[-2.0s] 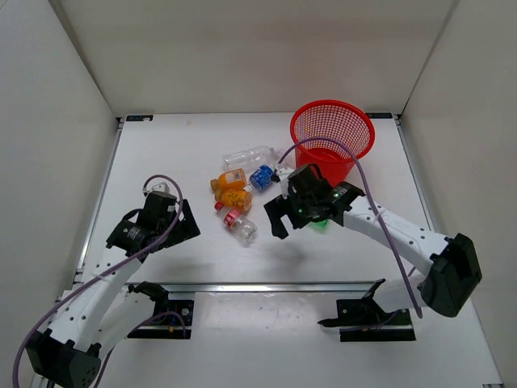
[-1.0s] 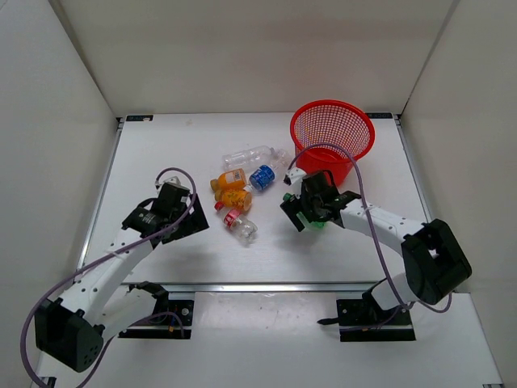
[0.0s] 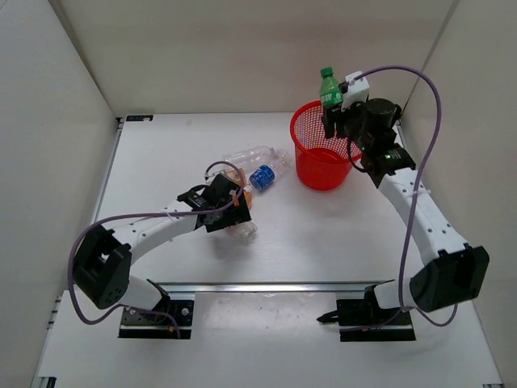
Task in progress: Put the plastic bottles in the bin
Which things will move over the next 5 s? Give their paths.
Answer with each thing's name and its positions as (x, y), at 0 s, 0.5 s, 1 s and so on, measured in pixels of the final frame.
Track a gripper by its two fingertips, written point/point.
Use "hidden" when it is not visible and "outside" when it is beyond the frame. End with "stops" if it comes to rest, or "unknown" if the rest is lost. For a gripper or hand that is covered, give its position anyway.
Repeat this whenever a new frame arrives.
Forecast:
green plastic bottle: (331, 96) (341, 152) (325, 164) (323, 162) (322, 161) (323, 163) (324, 166) (325, 167) (325, 167) (325, 167) hidden
clear bottle with red label: (237, 222) (235, 223) (235, 216) (275, 132) (318, 118) (329, 134) (323, 147) (322, 150) (322, 150) (322, 150) hidden
orange bottle with patterned label: (234, 198) (235, 198) (238, 196) (238, 196) (238, 196) (238, 196) (238, 196) (238, 196) (236, 194) (235, 178) (296, 128)
robot's left gripper: (224, 226)/(248, 218) (225, 228)/(248, 220) (226, 221)/(244, 217) (255, 140)/(274, 137) (311, 101)/(337, 101) (297, 121)/(324, 125) (176, 214)/(201, 203) (160, 232)/(183, 217) (159, 232)/(184, 219) (161, 228)/(186, 215) (185, 211)/(210, 203)
robot's right gripper: (322, 116)/(341, 108) (326, 124)/(358, 115) (394, 151)/(429, 161) (383, 197)/(414, 209) (374, 205)/(405, 216) (345, 210)/(378, 204) (276, 227)/(294, 203) (236, 210)/(248, 186) (239, 211)/(245, 199) (239, 203)/(246, 188) (306, 136)/(323, 127)

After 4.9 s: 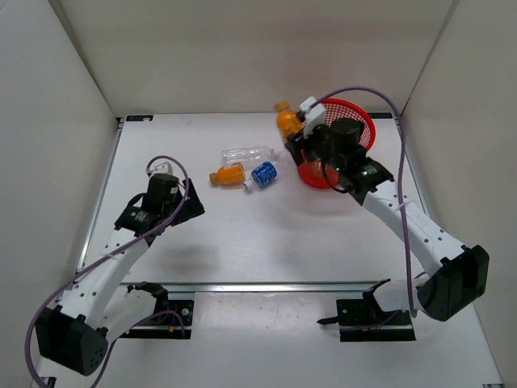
orange bottle with patterned label: (289, 124) (334, 155) (326, 161) (326, 161) (326, 161) (326, 161) (326, 161) (326, 161) hidden (326, 161) (326, 161)
clear bottle with blue label: (270, 169) (270, 169) (270, 169) (270, 170) (267, 171) (262, 111) (321, 90) (344, 138) (350, 149) stops
robot's left gripper: (177, 216)/(202, 206) (217, 178)/(243, 178) (258, 162)/(279, 170) (259, 170)/(279, 180) (260, 179)/(275, 186) (246, 134)/(265, 136) (316, 95)/(336, 95) (316, 124)/(342, 129) (176, 195)/(201, 185) (169, 228)/(192, 217) (167, 241)/(192, 230)
robot's right gripper: (287, 143)/(302, 131) (322, 138)/(352, 132) (376, 135)/(412, 137) (384, 161)/(421, 167) (383, 168)/(420, 173) (381, 193)/(415, 201) (377, 201)/(410, 209) (352, 207)/(385, 203) (281, 210)/(296, 183) (240, 181)/(244, 155) (223, 179)/(229, 155)

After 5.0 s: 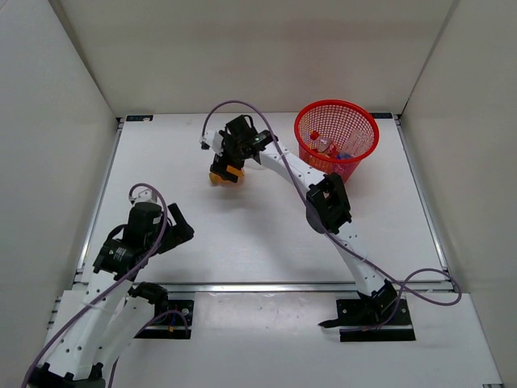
orange bottle with barcode label: (228, 173) (228, 174) (220, 157) (266, 103) (333, 129) (324, 140) (318, 141) stops
clear unlabelled bottle: (249, 154) (249, 154) (249, 154) (249, 154) (249, 154) (249, 154) (249, 154) (251, 150) (257, 130) (287, 79) (329, 122)
robot's left gripper: (167, 241)/(192, 230) (166, 240)/(191, 229) (168, 230)/(192, 219) (172, 222)/(196, 211) (189, 210)/(214, 200) (211, 181)/(232, 167) (242, 154)/(260, 138) (240, 159)/(255, 143) (245, 154)/(255, 145) (281, 82)/(297, 74) (316, 103)/(339, 98)
robot's right gripper: (223, 179)/(229, 155) (229, 190)/(236, 168) (223, 187)/(231, 173) (258, 125)/(274, 110) (325, 138)/(348, 130) (355, 127)/(390, 122) (405, 157)/(442, 164) (409, 164)/(446, 173) (410, 170)/(447, 180) (390, 190)/(422, 203) (388, 193)/(420, 205)

